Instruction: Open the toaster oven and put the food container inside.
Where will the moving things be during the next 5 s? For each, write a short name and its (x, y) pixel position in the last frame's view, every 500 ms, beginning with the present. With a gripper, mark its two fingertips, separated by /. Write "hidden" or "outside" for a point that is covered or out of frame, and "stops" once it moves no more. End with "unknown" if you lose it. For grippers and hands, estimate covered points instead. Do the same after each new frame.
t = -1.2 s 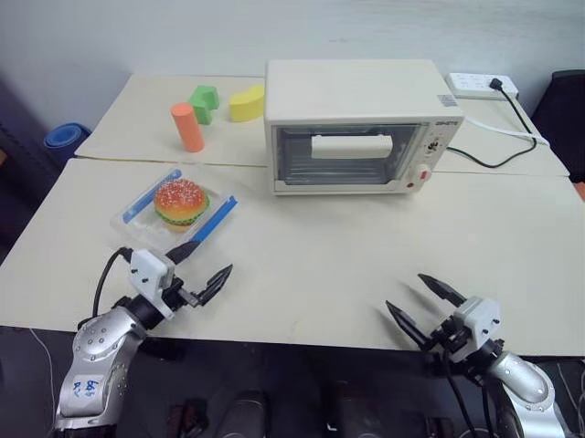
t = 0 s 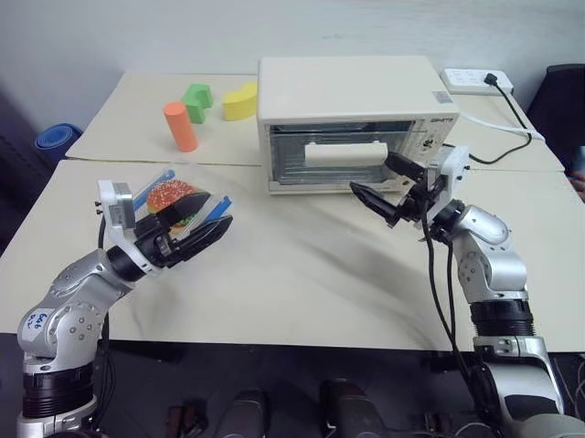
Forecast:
glass toaster oven door with white handle: (338, 155) (344, 189) (342, 205) (338, 224) stops
clear food container with blue clips: (171, 212) (171, 212) (171, 212) (171, 212) (171, 212) (173, 214) (176, 217) (206, 221) (283, 216) (328, 211) (341, 212)
toy hamburger: (176, 203) (176, 203) (176, 203) (176, 203) (176, 203) (179, 205) (183, 206) (211, 213) (288, 211) (336, 206) (351, 209)
left gripper: (210, 193)/(232, 216) (236, 174)/(249, 187) (280, 187)/(282, 190) (259, 217)/(267, 226) (143, 214)/(177, 232) (141, 221)/(162, 233) (139, 227)/(146, 234) (163, 223)/(165, 227) (235, 196)/(236, 201) (281, 179)/(283, 184) (275, 189)/(280, 197)
right gripper: (350, 183)/(380, 153) (350, 234)/(380, 201) (371, 257)/(401, 225) (400, 276)/(431, 243) (379, 265)/(409, 223) (367, 269)/(394, 225) (355, 273)/(378, 228) (363, 277)/(386, 234) (381, 289)/(408, 249) (387, 292)/(420, 256) (385, 290)/(412, 261)

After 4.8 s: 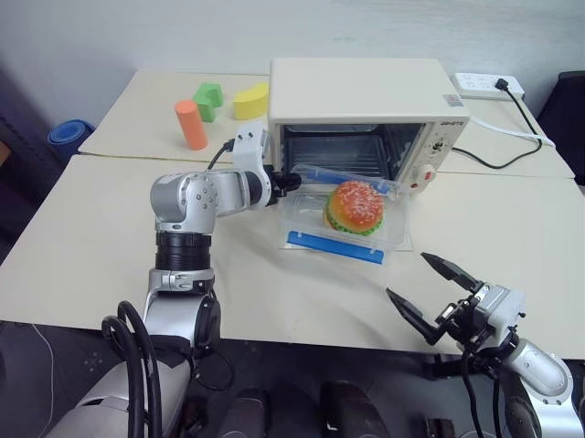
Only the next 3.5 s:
glass toaster oven door with white handle: (345, 224) (338, 224) (340, 224) (342, 224) (341, 224) (338, 224) (329, 221) (333, 152)
clear food container with blue clips: (344, 213) (338, 211) (339, 187) (341, 164) (339, 154) (336, 154) (327, 152) (329, 151)
toy hamburger: (354, 209) (347, 208) (347, 183) (347, 158) (345, 147) (343, 147) (334, 146) (335, 146)
left gripper: (299, 176)/(301, 181) (239, 209)/(250, 221) (267, 197)/(274, 205) (294, 186)/(298, 189) (273, 194)/(277, 203) (230, 224)/(238, 245) (228, 220)/(228, 267) (189, 177)/(208, 209)
right gripper: (386, 288)/(420, 254) (385, 293)/(399, 272) (374, 245)/(383, 232) (364, 198)/(367, 192) (385, 197)/(387, 193) (429, 222)/(430, 219) (394, 241)/(396, 237) (405, 140)/(408, 136)

